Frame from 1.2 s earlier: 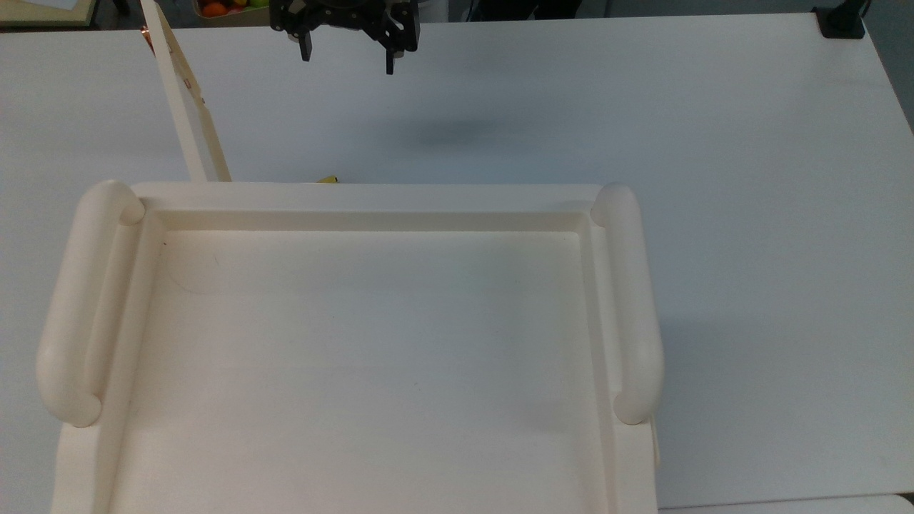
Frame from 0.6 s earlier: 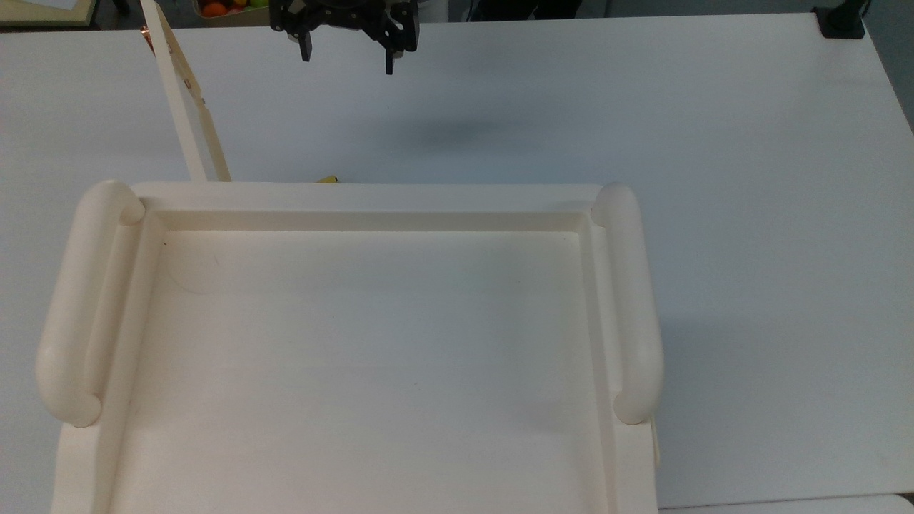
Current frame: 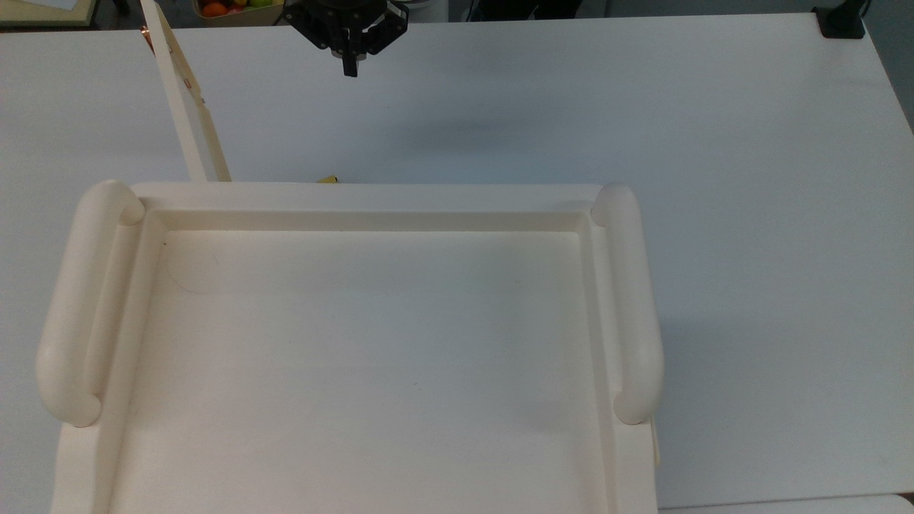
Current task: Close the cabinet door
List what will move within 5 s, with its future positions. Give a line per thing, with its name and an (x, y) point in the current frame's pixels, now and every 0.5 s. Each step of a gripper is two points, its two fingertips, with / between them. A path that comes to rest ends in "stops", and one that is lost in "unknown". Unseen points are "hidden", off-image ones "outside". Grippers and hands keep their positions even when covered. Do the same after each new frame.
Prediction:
white cabinet door: (196, 128) (196, 128) (196, 128) (196, 128) (197, 128) (221, 124) (309, 163) (380, 206) hidden hidden hidden
gripper: (352, 71)/(354, 72) (349, 66)/(350, 66) outside outside (61, 62)/(62, 62) (128, 105)/(129, 105) (298, 145)/(299, 145) (398, 214)/(399, 214) (409, 229)/(411, 228) (420, 198)/(421, 198) (385, 97)/(386, 97)

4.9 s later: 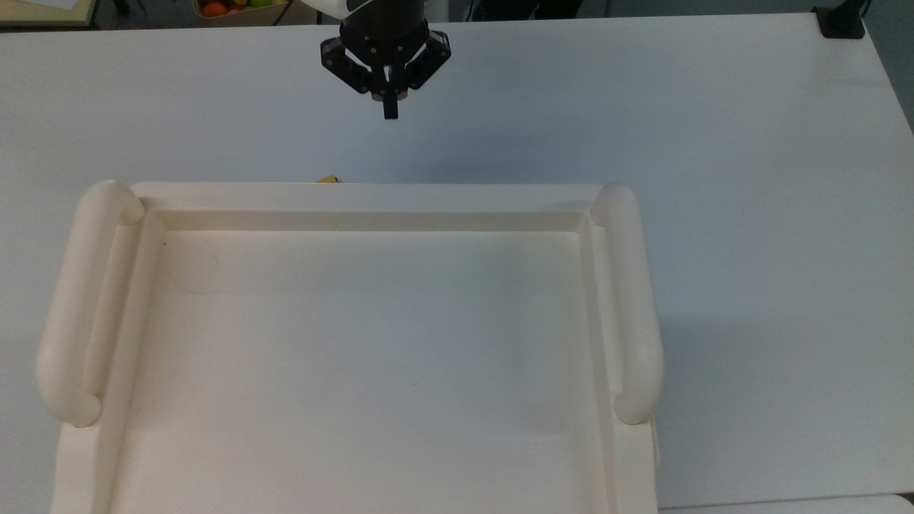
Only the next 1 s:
gripper: (390, 112)/(391, 112) (349, 29)/(353, 29) (312, 16)/(373, 19)

